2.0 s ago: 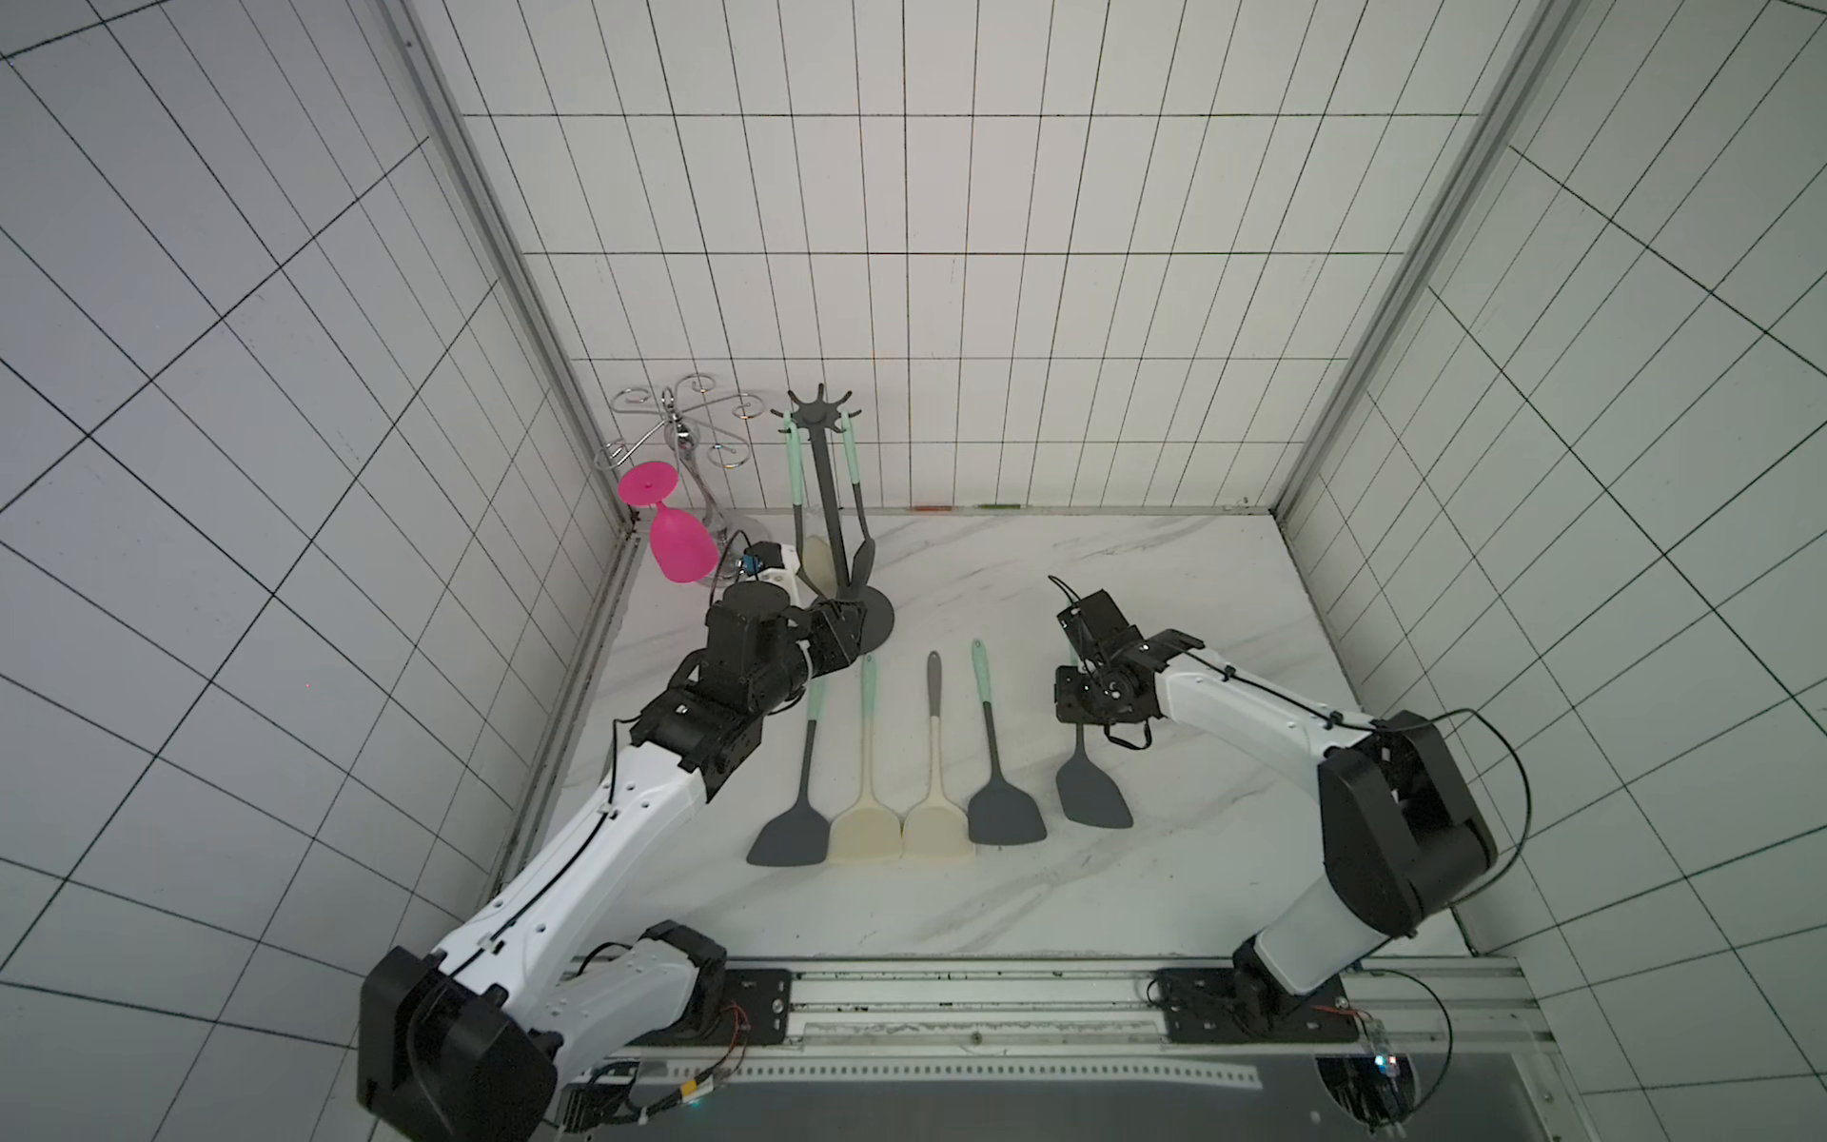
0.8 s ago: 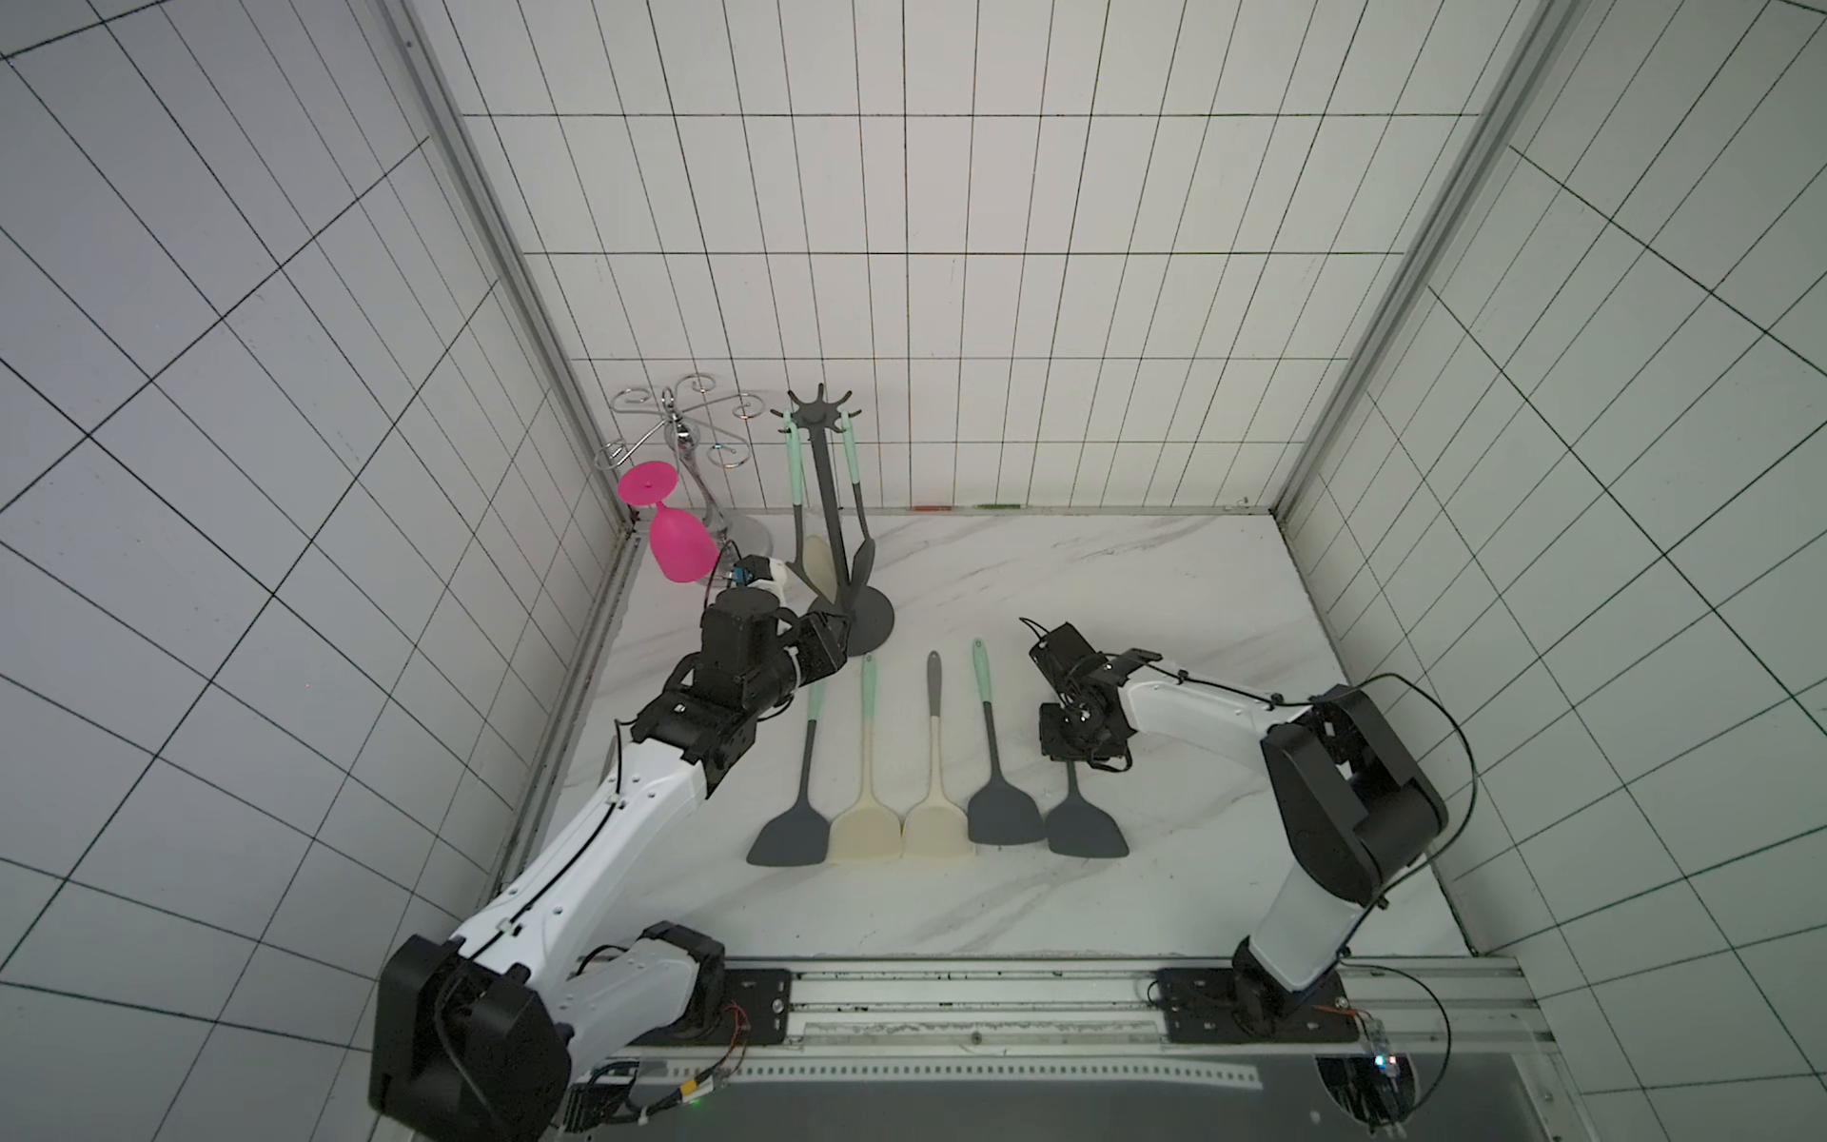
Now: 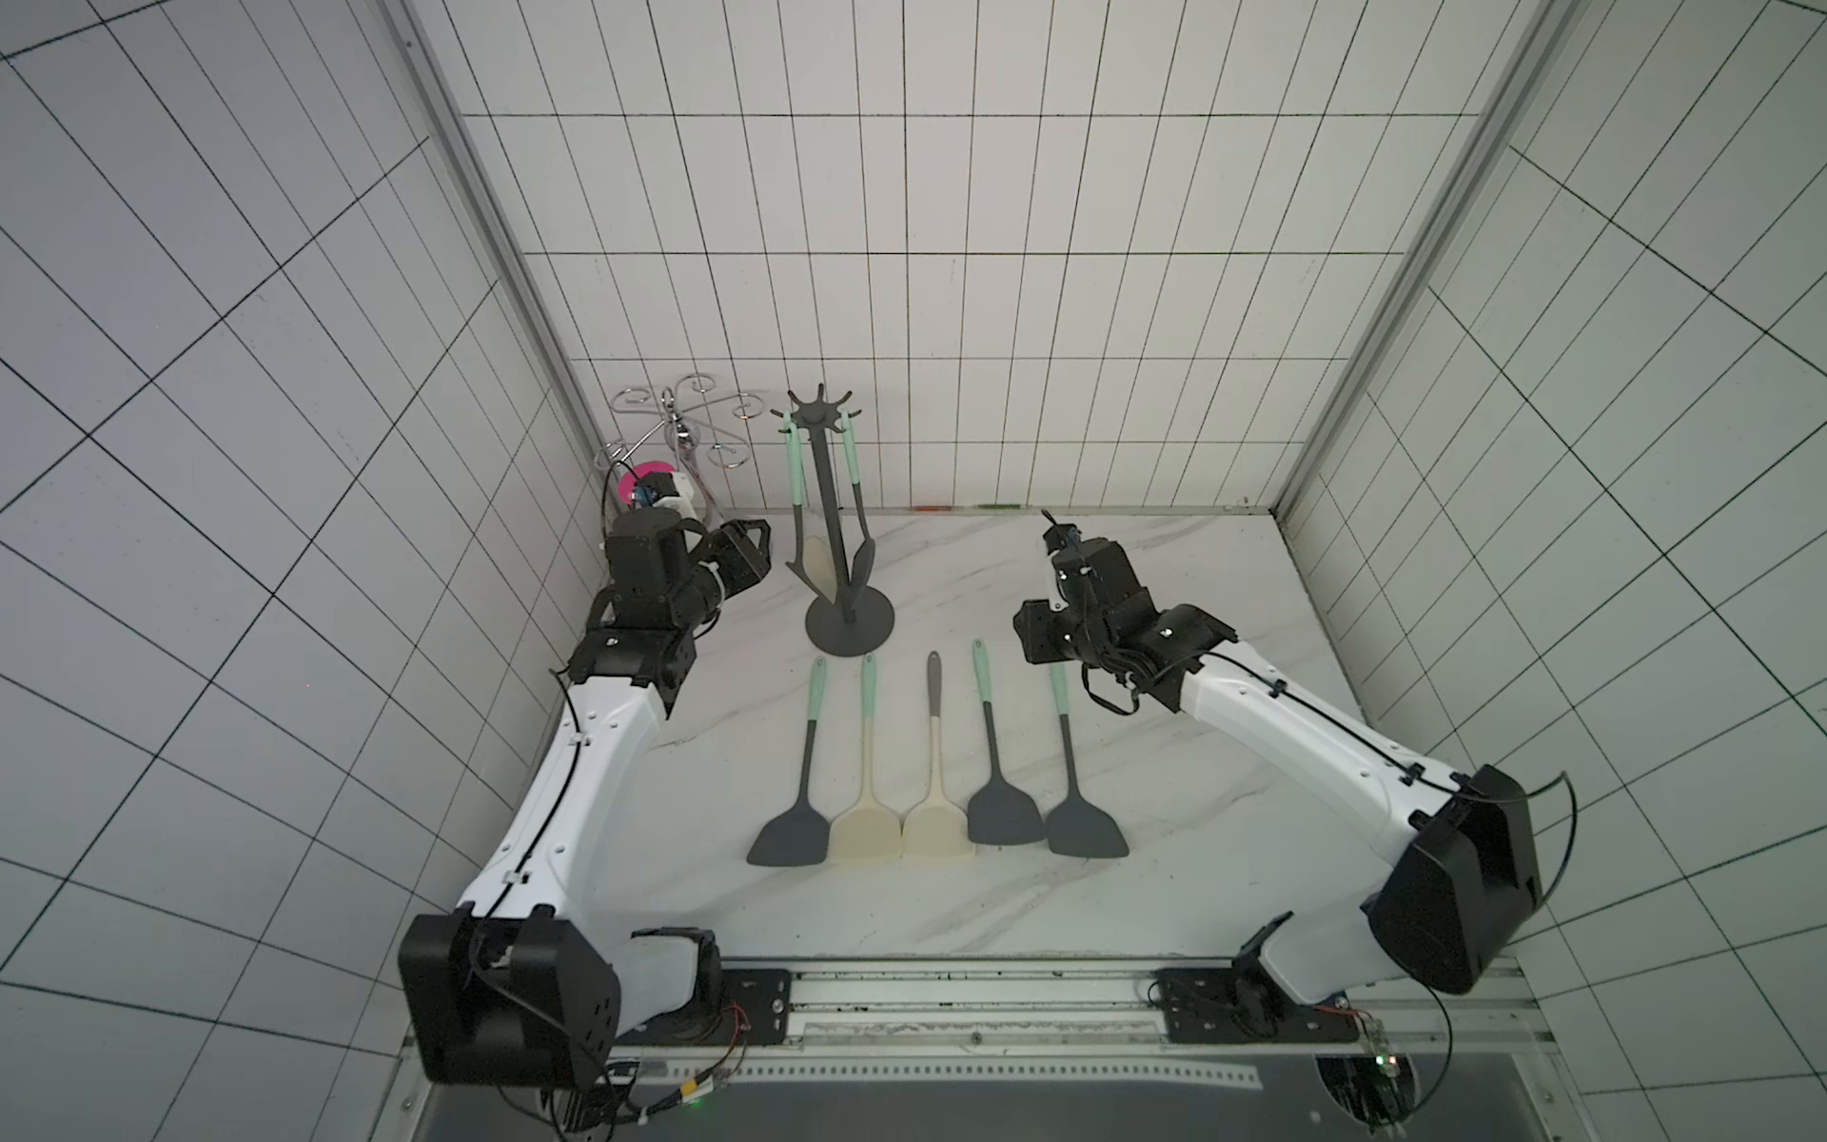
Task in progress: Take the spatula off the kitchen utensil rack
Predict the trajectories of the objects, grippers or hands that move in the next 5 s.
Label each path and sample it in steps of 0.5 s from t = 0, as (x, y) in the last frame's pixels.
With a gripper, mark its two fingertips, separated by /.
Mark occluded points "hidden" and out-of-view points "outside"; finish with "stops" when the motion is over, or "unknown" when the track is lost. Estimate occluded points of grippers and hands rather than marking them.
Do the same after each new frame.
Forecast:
dark spatula with mint handle: (859, 517) (859, 517) (859, 517) (864, 512) (872, 516) (876, 511) (879, 504) (882, 497) (951, 550) (1022, 662) (1033, 754)
robot's left gripper: (740, 540)/(766, 526) (754, 399)/(782, 390) (768, 419)/(795, 409) (776, 421)/(803, 411) (779, 422)/(804, 411) (782, 423)/(806, 411) (784, 427)/(808, 416) (768, 432)/(792, 419) (773, 428)/(801, 413) (767, 434)/(799, 433) (959, 633)/(975, 664)
robot's right gripper: (1014, 624)/(1040, 621) (871, 526)/(903, 510) (839, 492)/(876, 474) (853, 476)/(858, 473) (864, 477)/(871, 474) (874, 484)/(881, 481) (875, 488)/(882, 486) (888, 446)/(894, 444) (959, 480)/(966, 479) (1003, 597)/(1007, 594) (1004, 682)/(1005, 678)

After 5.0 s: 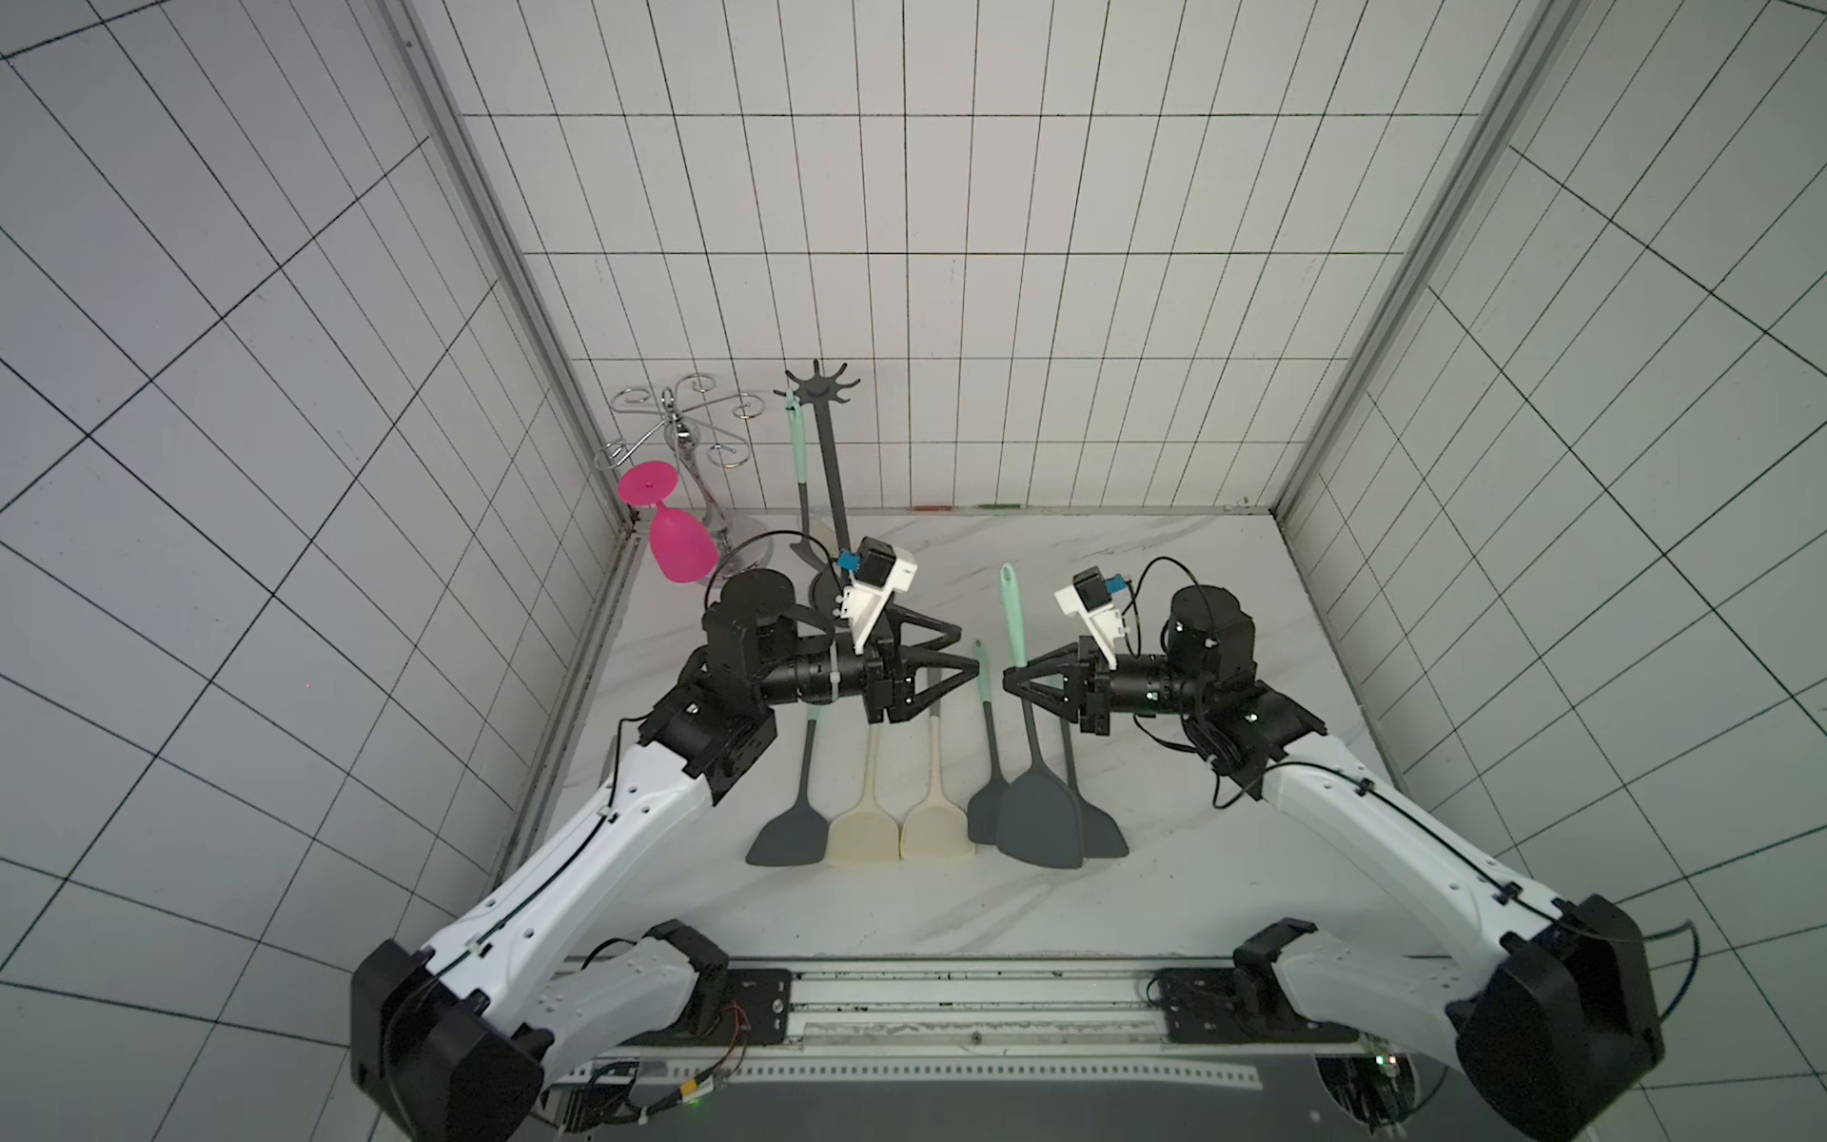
dark spatula with mint handle: (1033, 754) (1031, 779) (973, 733) (956, 717) (971, 719) (1067, 726) (1166, 745) (1162, 774) stops
robot's left gripper: (959, 633)/(975, 664) (1024, 634)/(1033, 648) (953, 611)/(957, 611) (921, 620)/(925, 620) (928, 619)/(932, 619) (864, 608)/(893, 605) (873, 638)/(900, 632) stops
robot's right gripper: (1004, 682)/(1005, 678) (997, 708)/(997, 704) (1026, 698)/(1049, 688) (953, 728)/(977, 709) (938, 713)/(941, 711) (1052, 662)/(1058, 660) (1161, 726)/(1168, 726) (1146, 757)/(1152, 758) (1142, 765)/(1148, 765) (1131, 764)/(1153, 765) (1134, 724)/(1159, 726)

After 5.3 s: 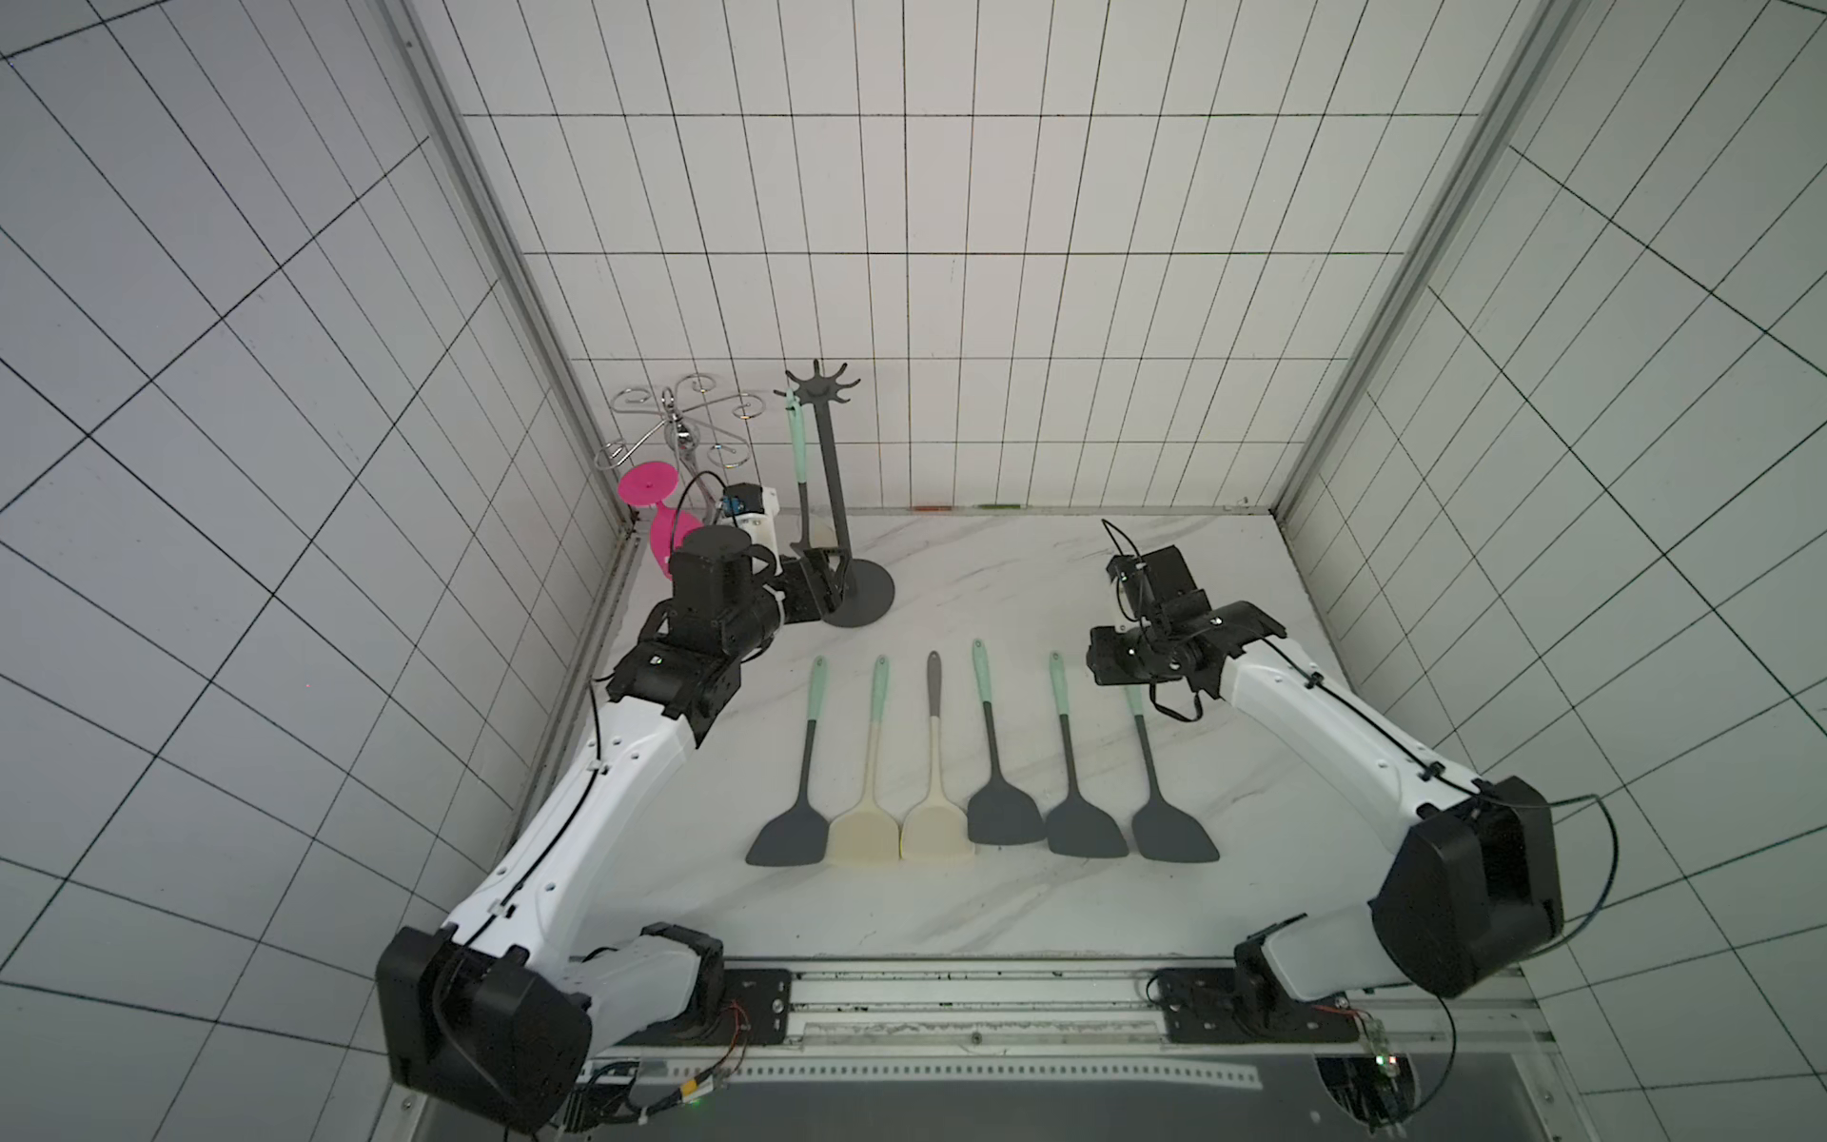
dark spatula with mint handle: (802, 502) (802, 502) (802, 502) (804, 502) (820, 504) (828, 511) (833, 524) (823, 552) (813, 530) (807, 527) (816, 567)
robot's left gripper: (799, 563)/(845, 555) (769, 490)/(815, 483) (801, 472)/(843, 479) (777, 444)/(810, 448) (811, 461)/(821, 463) (819, 464)/(824, 465) (827, 472)/(831, 472) (831, 477)/(835, 478) (815, 441)/(820, 443) (811, 455)/(816, 457) (807, 482)/(812, 485)
robot's right gripper: (1086, 663)/(1111, 662) (956, 560)/(985, 555) (895, 521)/(926, 513) (845, 473)/(874, 465) (828, 471)/(858, 459) (828, 477)/(858, 465) (818, 444)/(850, 429) (827, 453)/(840, 446) (827, 453)/(839, 447) (817, 473)/(846, 456) (859, 497)/(892, 477)

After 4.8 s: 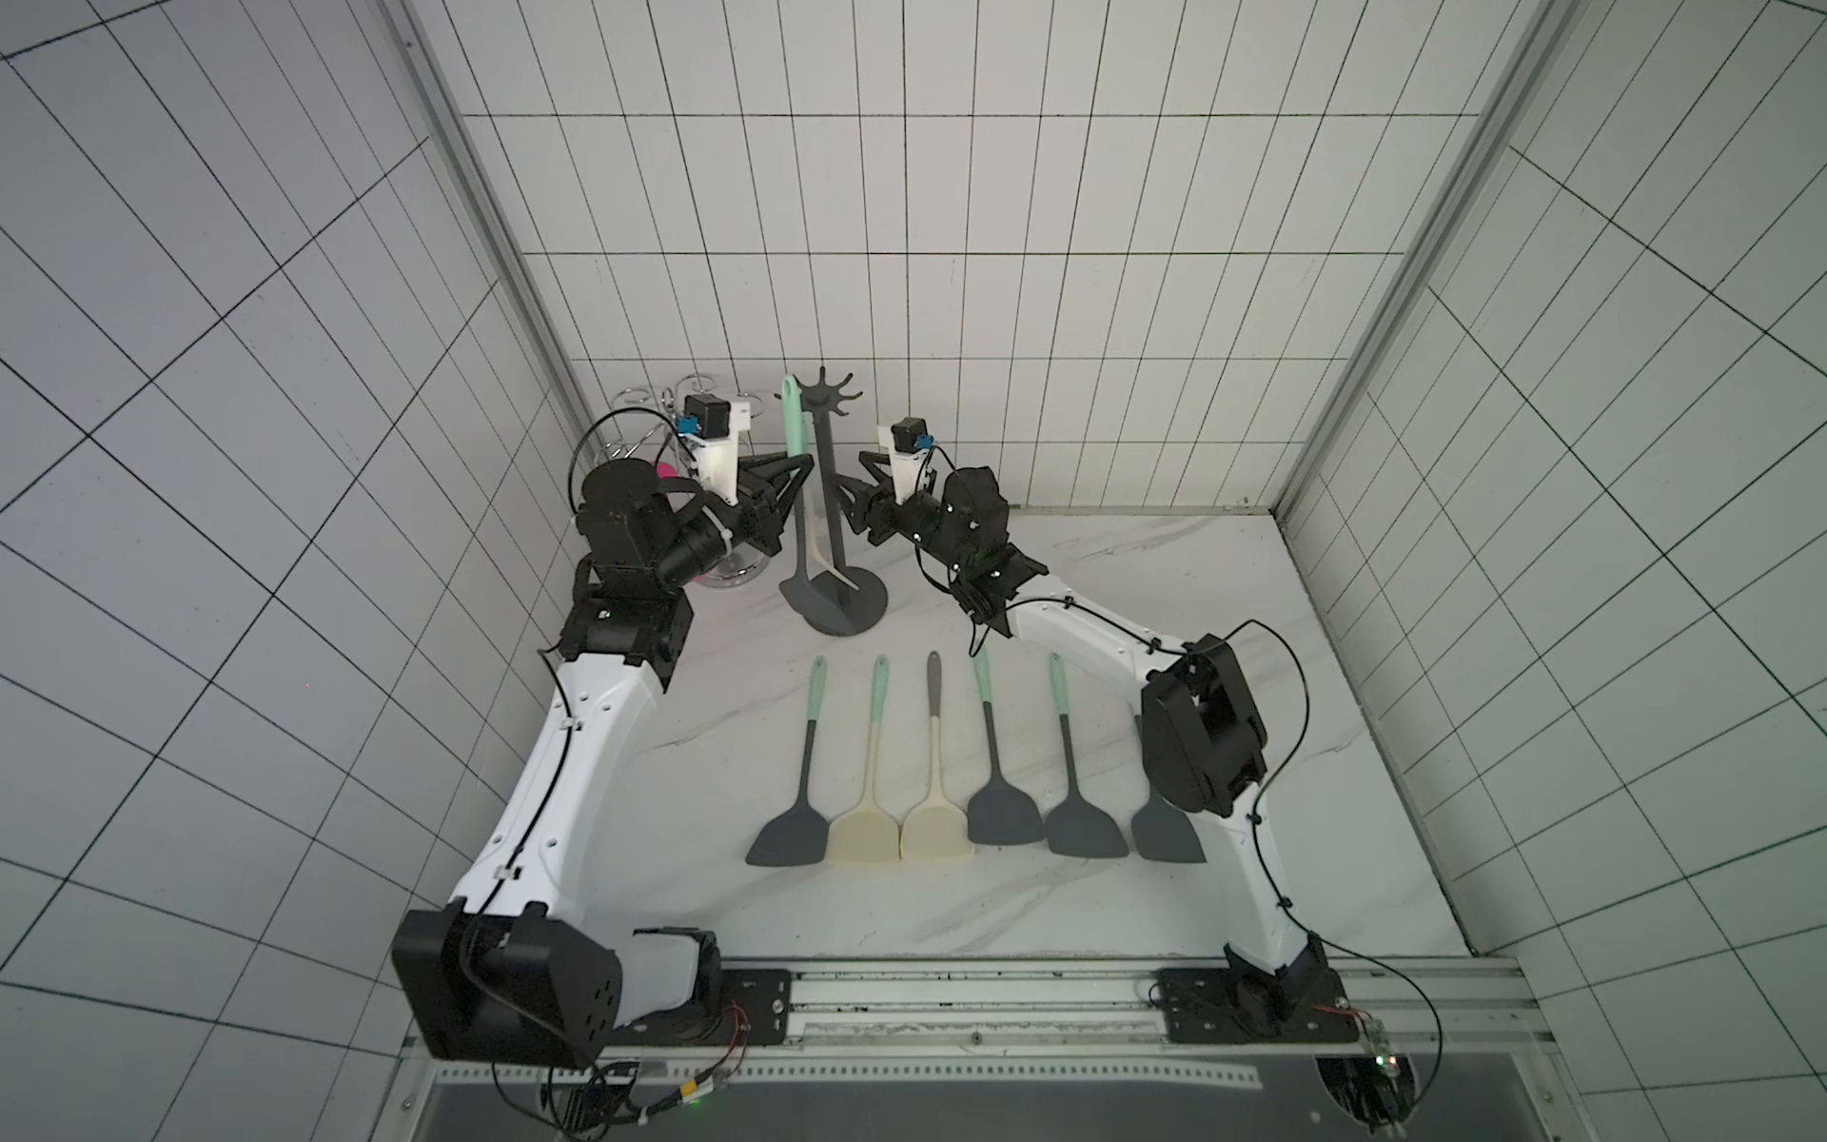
dark spatula with mint handle: (805, 528) (828, 611) (903, 657) (933, 657) (941, 656) (941, 661) (967, 686) (1003, 715) (1018, 732) (1001, 723) (1029, 727)
robot's left gripper: (804, 457)/(809, 459) (835, 539)/(839, 542) (929, 596)/(930, 600) (958, 594)/(958, 598) (961, 589)/(962, 592) (963, 597)/(964, 600) (968, 599)/(970, 606) (925, 576)/(955, 590) (988, 607)/(990, 607) (946, 590)/(949, 590) (951, 597)/(953, 598)
robot's right gripper: (828, 474)/(860, 455) (924, 572)/(955, 549) (948, 682)/(955, 659) (927, 672)/(929, 658) (949, 675)/(956, 657) (941, 689)/(947, 665) (923, 672)/(923, 669) (997, 696)/(1003, 691) (1001, 703)/(1007, 697) (973, 697)/(989, 679) (949, 692)/(952, 689)

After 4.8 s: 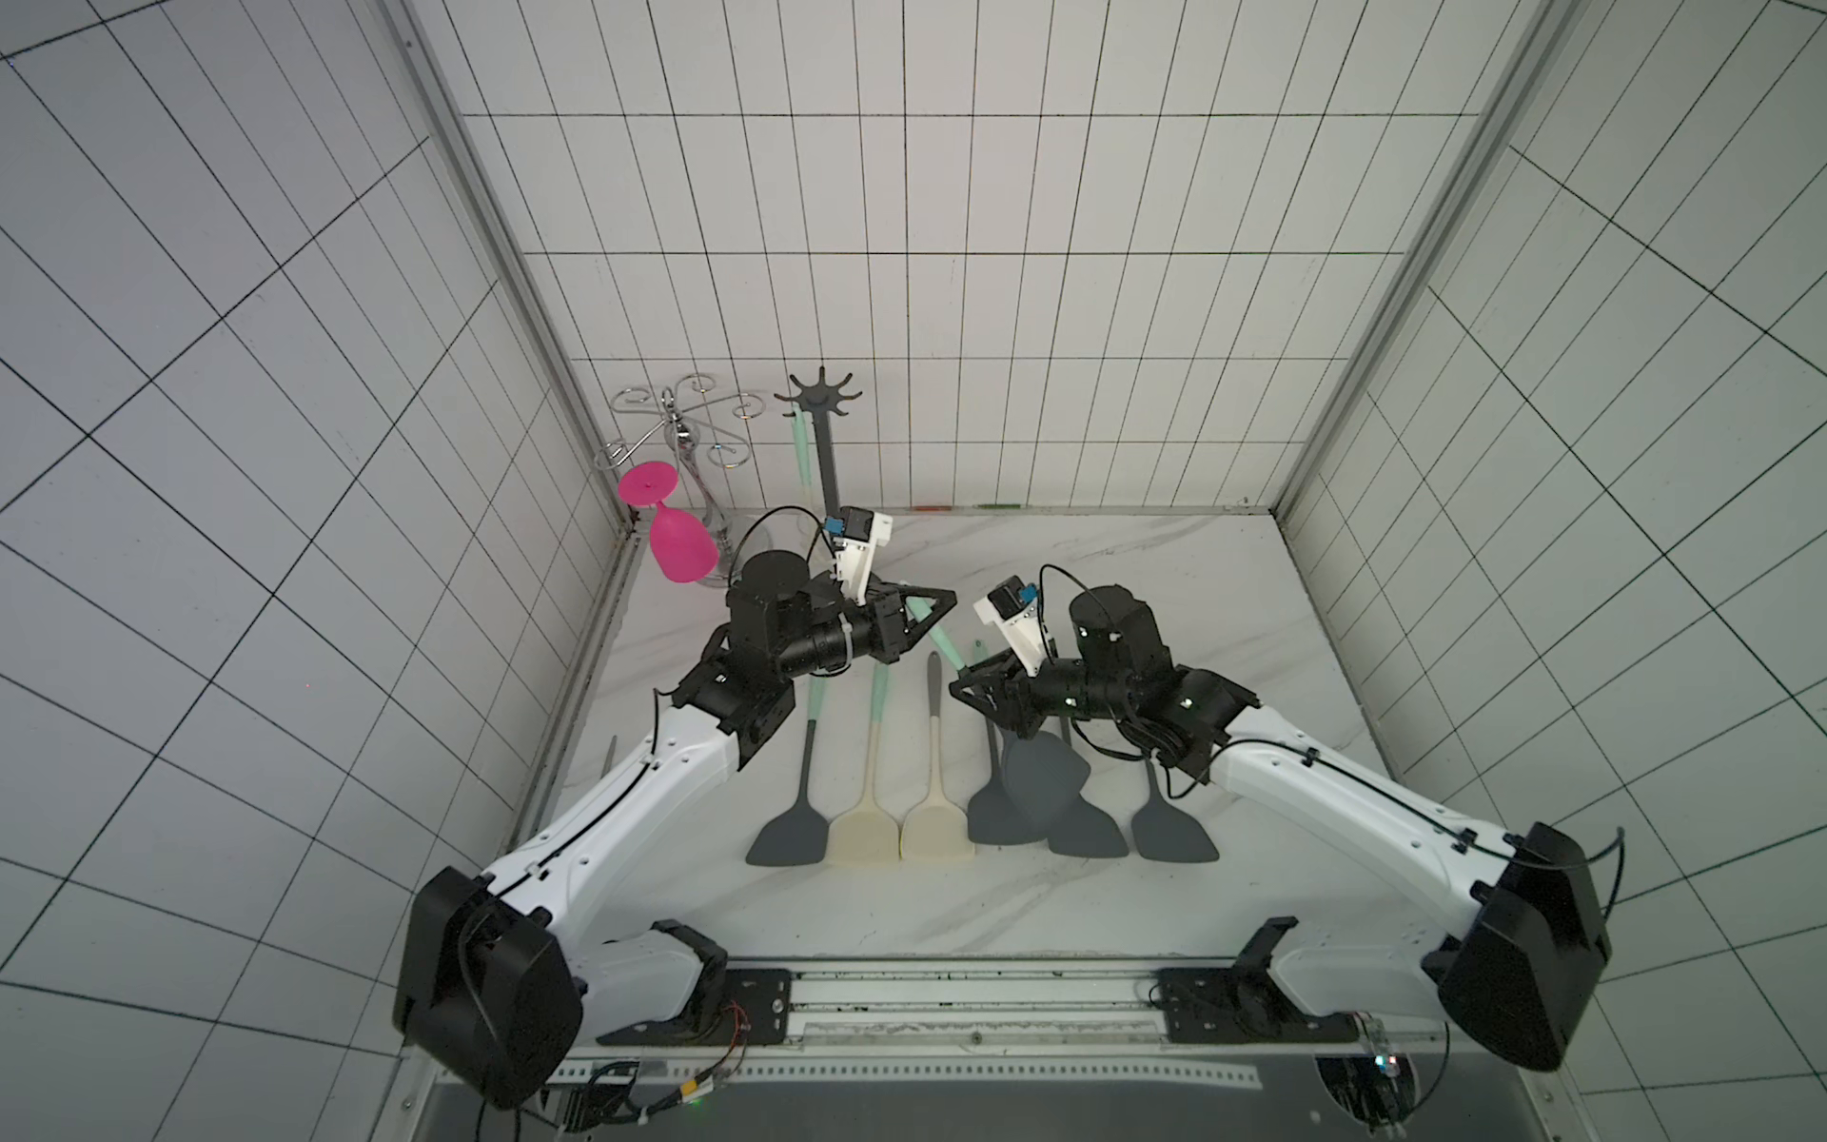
dark spatula with mint handle: (1011, 731) (1056, 722) (1190, 735) (1270, 758) (1248, 772) stops
robot's left gripper: (951, 598)/(954, 598) (923, 597)/(946, 603) (920, 610)/(946, 617) (945, 632)/(971, 640) (949, 636)/(975, 643) (949, 637)/(975, 644) (949, 637)/(975, 644) (935, 633)/(962, 640) (772, 517)/(808, 513) (773, 468)/(806, 466) (795, 433)/(823, 436)
robot's right gripper: (951, 689)/(961, 678) (1008, 673)/(1013, 669) (1219, 663)/(1227, 663) (1241, 710)/(1248, 710) (1216, 729)/(1222, 729) (1208, 735)/(1215, 736) (1201, 735)/(1219, 736) (1196, 693)/(1220, 693) (1031, 564)/(1052, 558) (869, 492)/(893, 480) (822, 471)/(848, 455)

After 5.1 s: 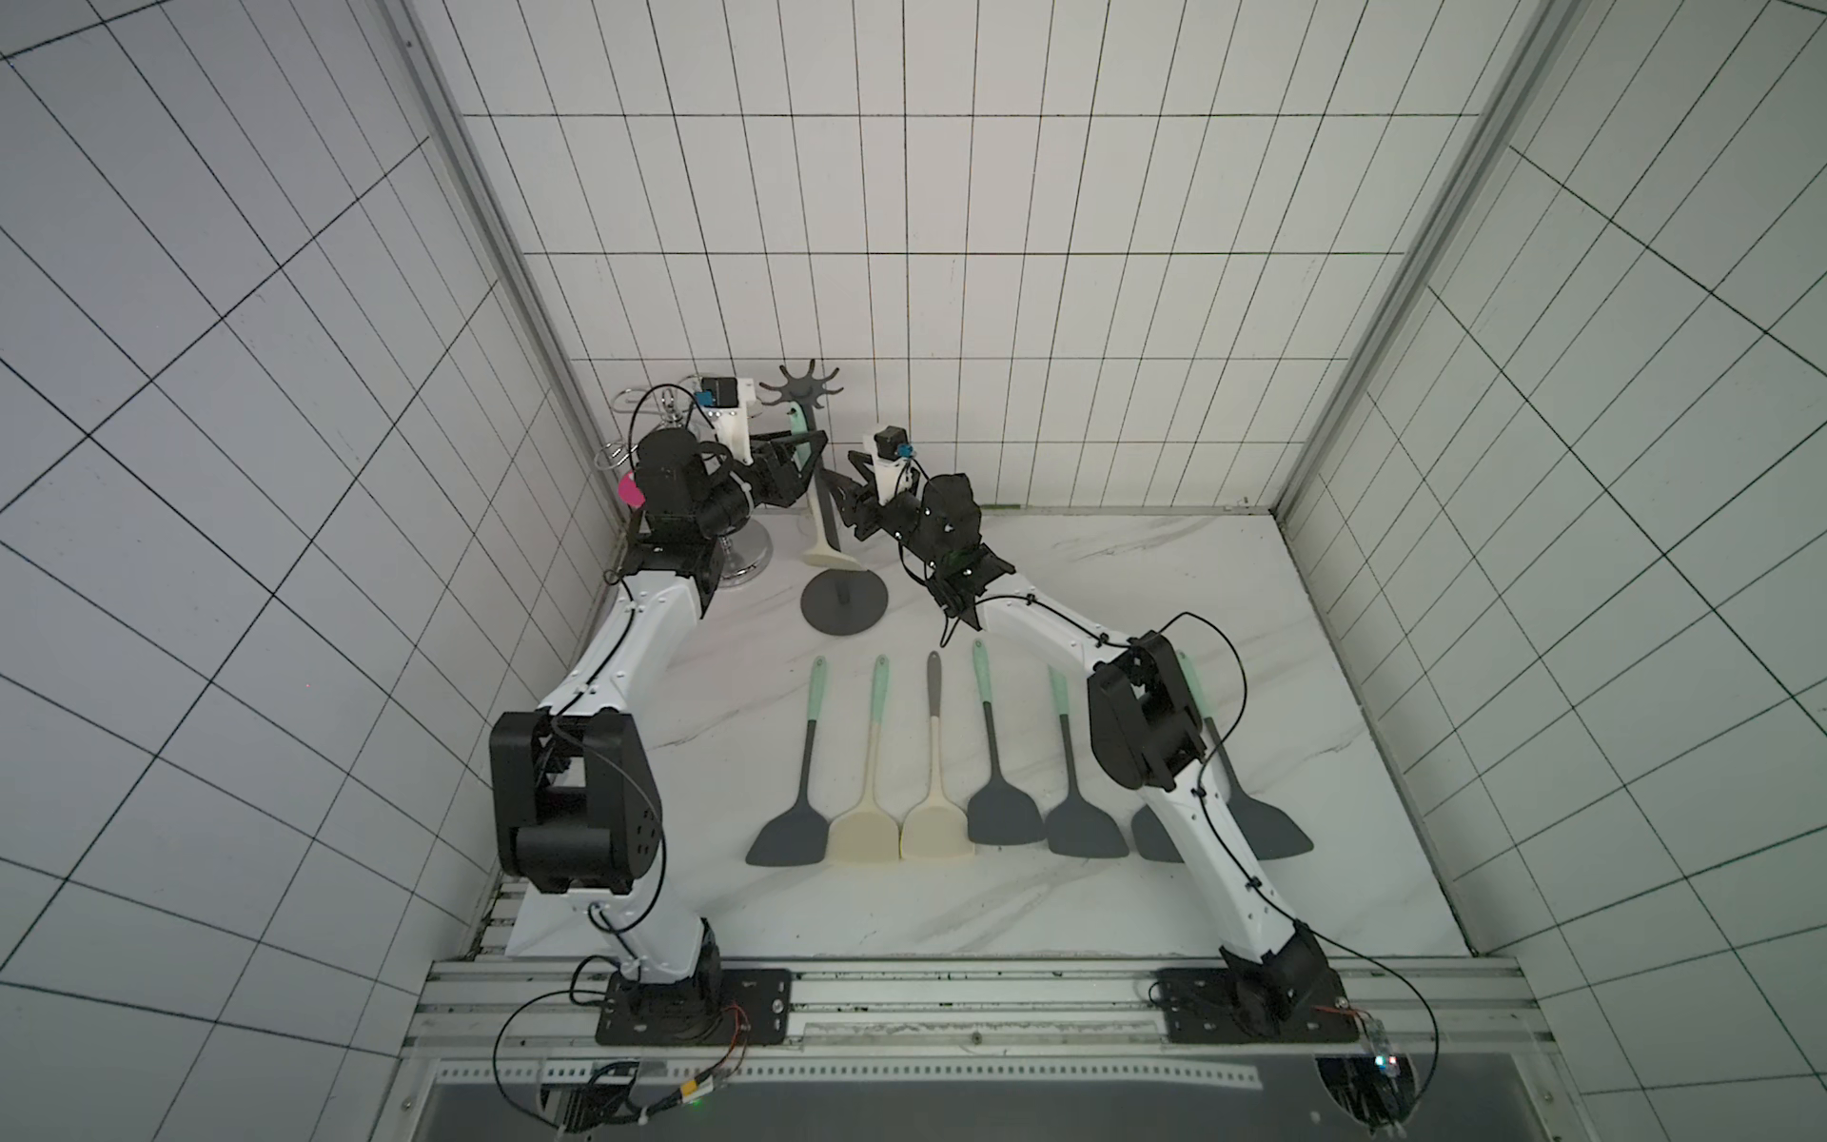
cream spatula with mint handle: (819, 502) (839, 531) (839, 535) (833, 545) (842, 520) (839, 505) (863, 578) (877, 642) (879, 692) (891, 683) (905, 659)
robot's left gripper: (802, 434)/(824, 436) (823, 439)/(827, 439) (829, 440)/(833, 441) (832, 451)/(834, 452) (828, 430)/(831, 432) (824, 416)/(826, 418) (821, 482)/(824, 485) (854, 560)/(858, 561) (831, 594)/(835, 592) (824, 607)/(849, 604) (868, 607)/(882, 618)
robot's right gripper: (821, 472)/(847, 455) (819, 486)/(842, 469) (822, 484)/(835, 474) (819, 494)/(832, 485) (819, 505)/(828, 498) (820, 515)/(844, 497) (893, 542)/(921, 522) (1002, 601)/(1038, 585) (873, 707)/(902, 677) (881, 691)/(885, 686) (892, 655)/(892, 652)

